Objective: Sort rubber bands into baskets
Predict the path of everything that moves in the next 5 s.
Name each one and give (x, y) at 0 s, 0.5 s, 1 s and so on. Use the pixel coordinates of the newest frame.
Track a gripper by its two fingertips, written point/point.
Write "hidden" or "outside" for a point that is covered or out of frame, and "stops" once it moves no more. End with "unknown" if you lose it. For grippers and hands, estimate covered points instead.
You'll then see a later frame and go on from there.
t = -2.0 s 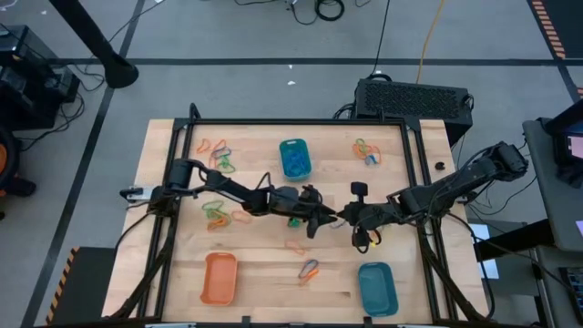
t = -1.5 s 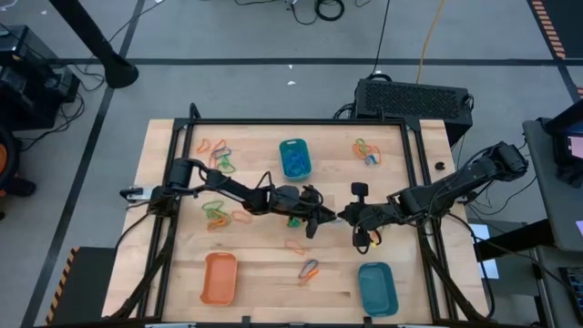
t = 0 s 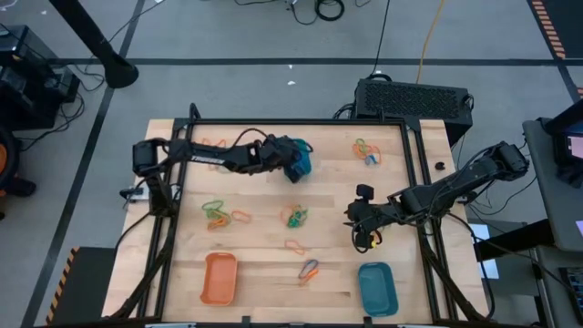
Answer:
robot's left gripper: (298, 154)/(298, 154) (294, 148)/(296, 150) (289, 143)/(295, 150) (274, 177)/(277, 185) (296, 223)/(295, 233) (293, 223)/(292, 232) (293, 223)/(292, 229) (295, 223)/(295, 224) (296, 220)/(296, 221) (294, 225)/(294, 228) (294, 221)/(294, 227)

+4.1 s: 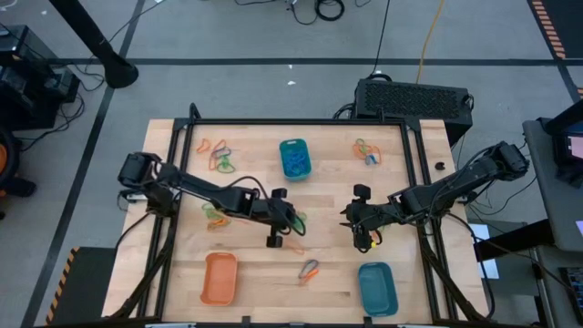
robot's left gripper: (295, 222)/(295, 223) (295, 224)/(294, 229) (294, 223)/(294, 226) (297, 220)/(297, 220) (302, 207)/(302, 207) (301, 174)/(301, 174) (298, 157)/(298, 158) (298, 155)/(299, 162) (290, 193)/(290, 200) (314, 257)/(311, 266) (311, 260)/(310, 268)

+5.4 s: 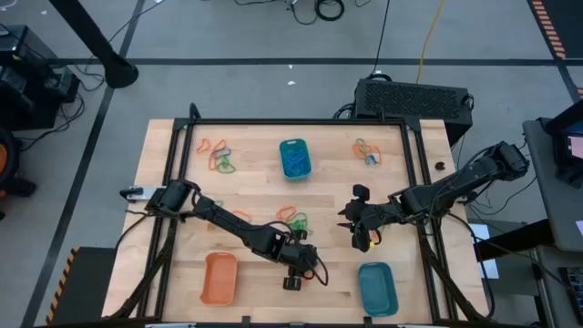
robot's left gripper: (310, 260)/(309, 269) (310, 261)/(309, 269) (307, 259)/(306, 267) (309, 261)/(309, 261) (304, 256)/(304, 256) (296, 264)/(296, 269) (298, 264)/(297, 274) (300, 266)/(298, 275) (298, 266)/(298, 268) (301, 254)/(301, 254) (297, 254)/(297, 254)

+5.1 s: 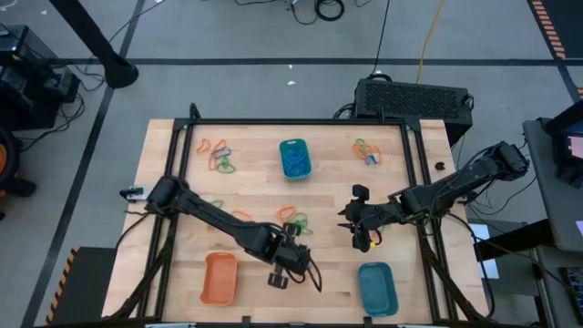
blue rubber band: hidden hidden hidden hidden hidden hidden (297, 175) (295, 164) stops
robot's left gripper: (296, 258)/(296, 258) (291, 254)/(289, 260) (290, 254)/(287, 264) (290, 256)/(288, 265) (291, 257)/(289, 266) (290, 239)/(290, 239) (285, 174)/(285, 174) (287, 156)/(287, 156) (288, 151)/(289, 156) (265, 141)/(266, 149) (228, 143)/(231, 148)

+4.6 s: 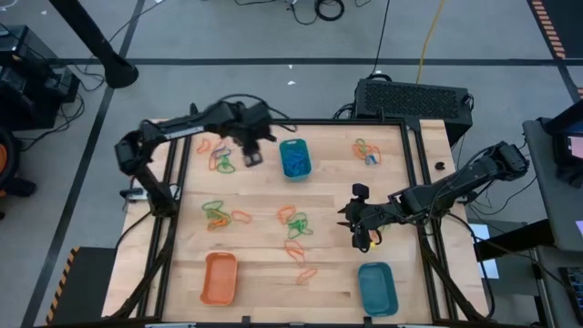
blue rubber band: (222, 153) (222, 153) (222, 153) (222, 153) (222, 153) hidden hidden hidden (293, 159) stops
robot's left gripper: (252, 143)/(254, 150) (227, 142)/(230, 148) (223, 146)/(227, 151) (225, 145)/(229, 150) (224, 146)/(228, 152) (226, 147)/(226, 148) (250, 145)/(250, 145) (291, 152)/(291, 152) (295, 149)/(296, 150) (295, 145)/(298, 152) (309, 157)/(312, 165)
robot's right gripper: (338, 222)/(338, 213) (337, 222)/(338, 213) (337, 222)/(338, 213) (338, 222)/(338, 213) (338, 222)/(338, 213) (338, 222)/(338, 213) (338, 222)/(338, 213) (337, 222)/(338, 213) (337, 222)/(338, 213) (337, 222)/(338, 213) (342, 202)/(344, 193)

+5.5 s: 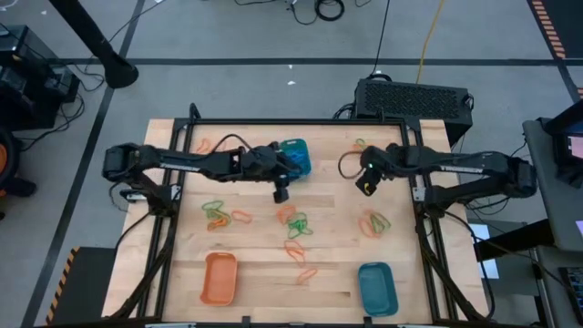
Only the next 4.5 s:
robot's left gripper: (297, 167)/(299, 176) (270, 167)/(274, 175) (273, 174)/(276, 182) (273, 171)/(276, 179) (274, 172)/(276, 181) (274, 172)/(276, 181) (274, 172)/(276, 181) (274, 173)/(276, 182) (274, 173)/(276, 182) (277, 177)/(279, 186)
robot's right gripper: (367, 172)/(372, 166) (376, 164)/(382, 159) (374, 163)/(380, 158) (371, 163)/(376, 159) (370, 163)/(374, 160) (371, 163)/(375, 161) (360, 164)/(364, 162) (358, 164)/(362, 162) (363, 165)/(364, 165) (346, 173)/(346, 173)

